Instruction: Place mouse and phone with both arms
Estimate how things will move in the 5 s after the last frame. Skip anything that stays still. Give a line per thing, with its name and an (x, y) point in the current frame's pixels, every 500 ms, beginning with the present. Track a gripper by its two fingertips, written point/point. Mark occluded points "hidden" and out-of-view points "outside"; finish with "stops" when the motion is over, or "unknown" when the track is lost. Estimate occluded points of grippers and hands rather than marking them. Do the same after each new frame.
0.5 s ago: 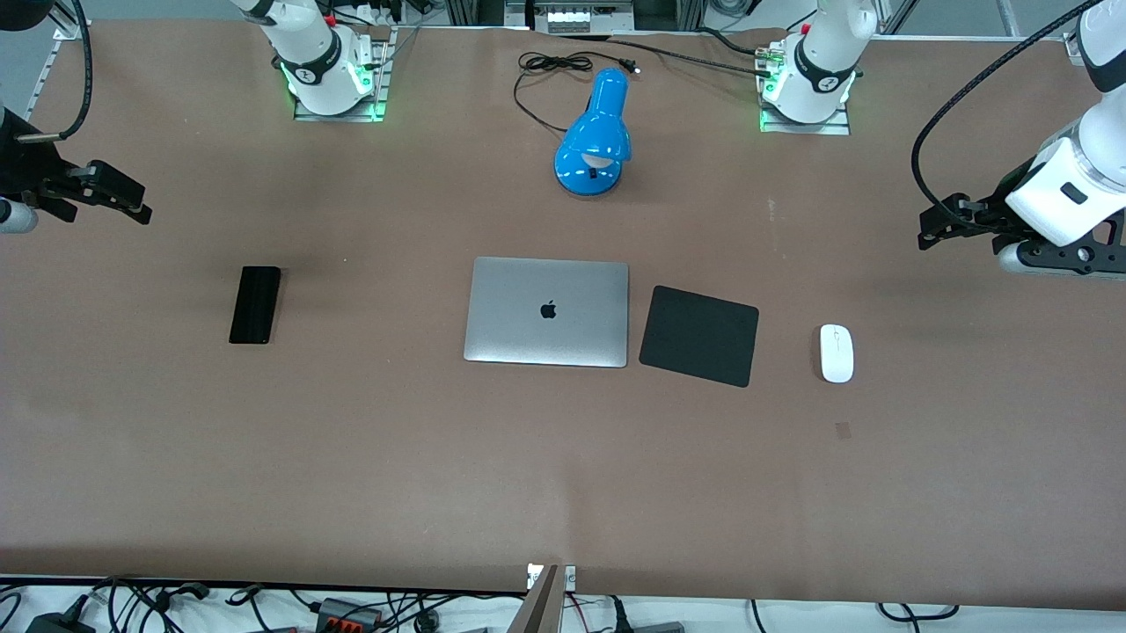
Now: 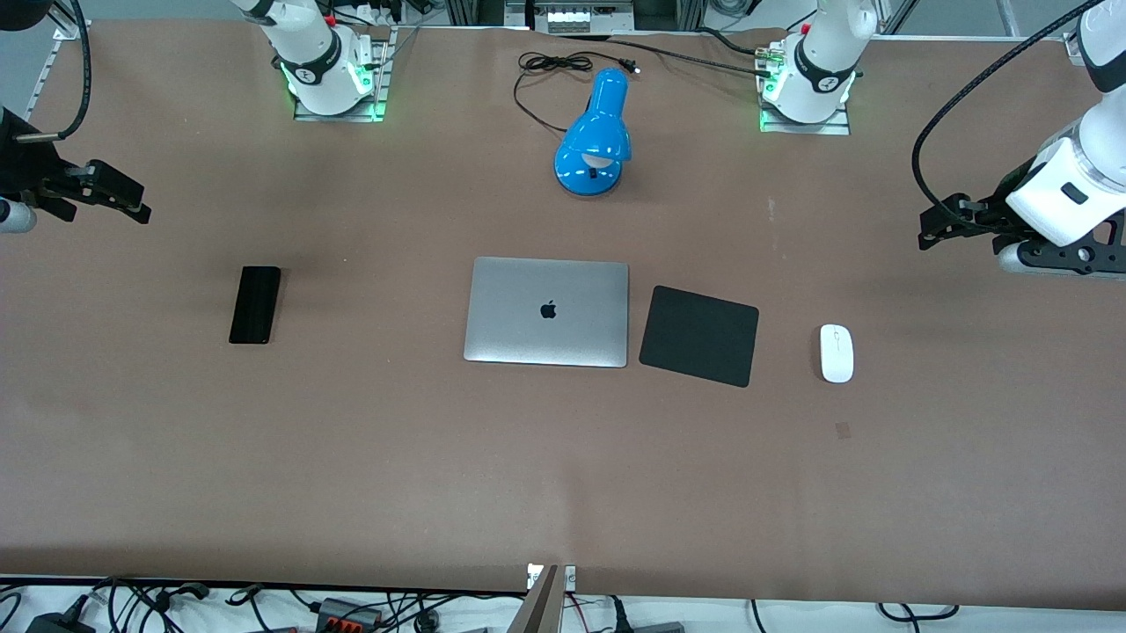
black phone: (255, 304) (255, 304) (255, 304) (255, 304) (255, 304) (255, 304) (255, 304) (258, 306) (260, 308) (283, 315) (336, 322)
white computer mouse: (836, 353) (836, 353) (836, 353) (836, 353) (836, 353) (836, 353) (836, 353) (836, 353) (832, 353) (809, 350) (769, 346)
robot's left gripper: (921, 244)/(989, 249) (910, 261)/(973, 265) (877, 314)/(931, 317) (832, 358)/(880, 362) (818, 356)/(864, 361) (815, 354)/(861, 359) (812, 352)/(857, 357) (815, 352)/(852, 356) (816, 352)/(846, 356) (802, 350)/(832, 355) (744, 344)/(775, 349)
robot's right gripper: (75, 216)/(144, 218) (98, 228)/(163, 230) (151, 276)/(208, 280) (202, 300)/(250, 306) (225, 306)/(269, 311) (231, 304)/(275, 309) (234, 305)/(278, 309) (238, 306)/(275, 310) (237, 306)/(273, 310) (253, 319)/(291, 320) (322, 322)/(360, 327)

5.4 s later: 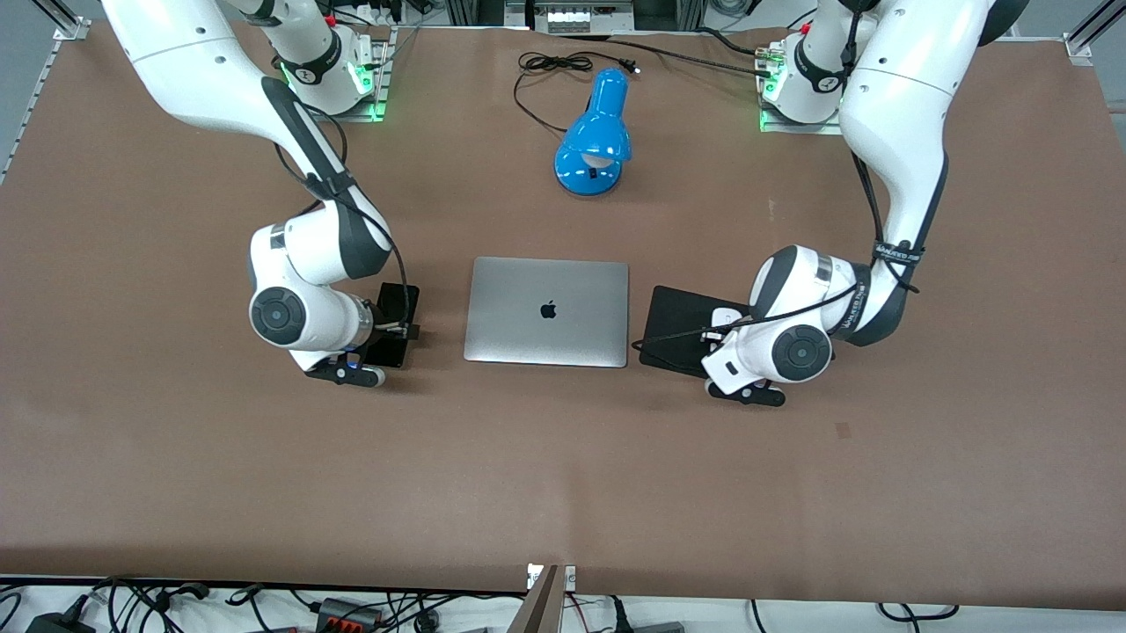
black phone: (392, 325) (406, 327) (418, 326) (430, 324) stops
white computer mouse: (727, 336) (708, 333) stops
robot's left gripper: (707, 334)/(738, 339) (684, 332)/(714, 337) (682, 332)/(714, 337) (684, 337)/(729, 343) (749, 352)/(798, 352) (829, 341)/(887, 338) (868, 307)/(935, 304) (875, 292)/(940, 289) (877, 260)/(944, 258) (898, 260)/(965, 255) (905, 256)/(973, 252)
robot's right gripper: (372, 324)/(408, 330) (386, 326)/(422, 332) (399, 325)/(435, 331) (411, 321)/(446, 327) (411, 324)/(454, 331) (370, 341)/(419, 347) (256, 330)/(314, 333) (136, 303)/(202, 305) (67, 284)/(137, 289) (42, 292)/(115, 294) (63, 266)/(133, 267)

